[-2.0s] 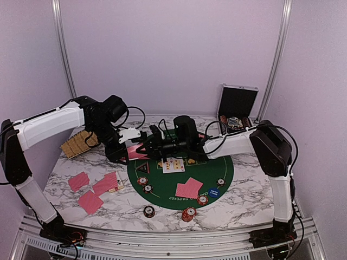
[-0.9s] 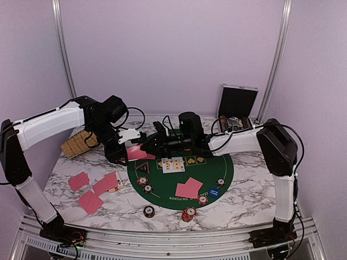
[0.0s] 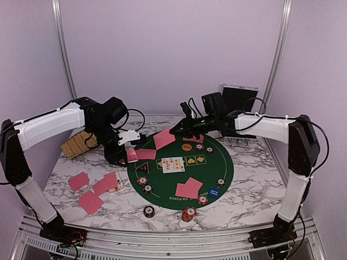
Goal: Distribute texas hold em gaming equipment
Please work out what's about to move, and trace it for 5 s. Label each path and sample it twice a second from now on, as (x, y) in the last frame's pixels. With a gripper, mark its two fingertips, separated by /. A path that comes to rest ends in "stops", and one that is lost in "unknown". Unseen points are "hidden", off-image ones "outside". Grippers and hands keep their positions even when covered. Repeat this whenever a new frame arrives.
red-backed playing card: (164, 138) hidden hidden hidden hidden (182, 161) stops
robot's right gripper: (170, 133)/(170, 133) (193, 139)/(193, 139) (185, 153)/(185, 153) (178, 161)/(178, 161) (180, 169)/(181, 164) (178, 164)/(184, 149) (174, 126)/(185, 118) (168, 129)/(178, 129) (147, 140)/(158, 144) (141, 142)/(149, 150) (132, 151)/(138, 161)

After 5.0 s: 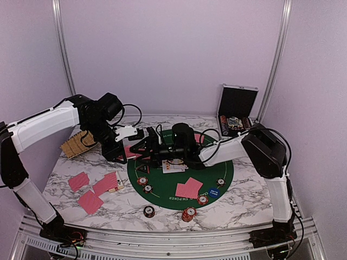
red-backed playing card: (127, 152) (128, 152) (128, 153) (129, 153) (129, 154) (129, 155) (129, 155) (129, 157) (128, 159) stops
deck of red-backed cards: (127, 153) (128, 153) (128, 153) (129, 153) (129, 154) (129, 155) (129, 156) (129, 157) (128, 159) stops
robot's left gripper: (123, 153)/(125, 163) (125, 154)/(127, 163) (126, 155)/(128, 164) (126, 155)/(128, 164) (126, 156)/(128, 165) (126, 156)/(128, 165) (126, 156)/(127, 165) (125, 157)/(127, 167) (123, 159)/(124, 173) stops
robot's right gripper: (130, 150)/(137, 160) (125, 151)/(130, 162) (121, 153)/(126, 163) (122, 153)/(126, 161) (128, 154)/(130, 159) (131, 154)/(134, 159) (127, 152)/(130, 158) (127, 153)/(128, 155) (127, 154)/(127, 154) (126, 154)/(128, 158) (126, 156)/(128, 163)

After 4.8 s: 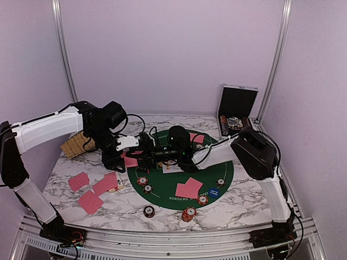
red-backed playing card: (128, 159) (128, 159) (128, 159) (129, 158) (129, 158) (131, 157) (134, 156) (136, 156) (137, 156) (155, 153) (178, 156)
robot's right gripper: (127, 155)/(129, 161) (124, 158)/(127, 165) (129, 158)/(130, 163) (133, 156)/(135, 163) (125, 155)/(129, 163) (130, 157)/(133, 164) (137, 155)/(139, 159) (142, 153)/(142, 155) (143, 152)/(143, 152) (161, 151)/(161, 151) (187, 152)/(187, 152)

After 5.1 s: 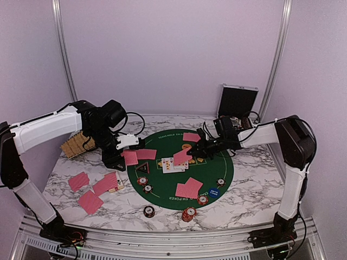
red-backed playing card: (183, 157) (188, 164) (189, 165) (189, 165) (189, 165) (189, 165) (189, 165) hidden (189, 165) stops
red-backed playing card: (128, 157) (128, 157) (128, 157) (128, 157) (129, 156) (129, 156) (129, 156) (129, 156) (133, 156) (137, 155) (140, 153)
robot's right gripper: (188, 154)/(188, 154) (195, 162)/(195, 162) (194, 159)/(200, 162) (179, 145)/(190, 152) (145, 154)/(153, 164) (136, 158)/(143, 169) (125, 156)/(131, 168) (120, 158)/(126, 169) (130, 157)/(133, 165) (138, 153)/(140, 159) (143, 155)/(143, 158)

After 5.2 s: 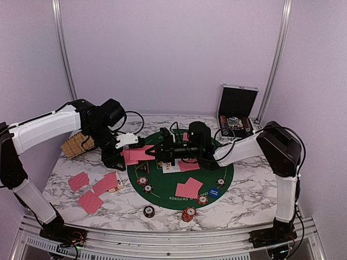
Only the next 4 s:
red-backed playing card: (142, 153) (168, 153) (188, 154) (191, 159) stops
deck of red-backed cards: (128, 157) (119, 165) (108, 174) (93, 186) (86, 193) stops
robot's left gripper: (122, 158)/(124, 170) (117, 161)/(119, 173) (102, 176)/(104, 187) (87, 185)/(90, 195) (84, 184)/(89, 201) (89, 159)/(96, 174) (87, 138)/(102, 147) (84, 142)/(100, 145) (78, 146)/(95, 148)
robot's right gripper: (147, 152)/(147, 153) (168, 149)/(168, 149) (191, 151)/(191, 151) (193, 156)/(200, 160) (195, 142)/(206, 148) (202, 135)/(217, 142) (246, 140)/(265, 146) (265, 147)/(284, 154) (262, 143)/(281, 148)

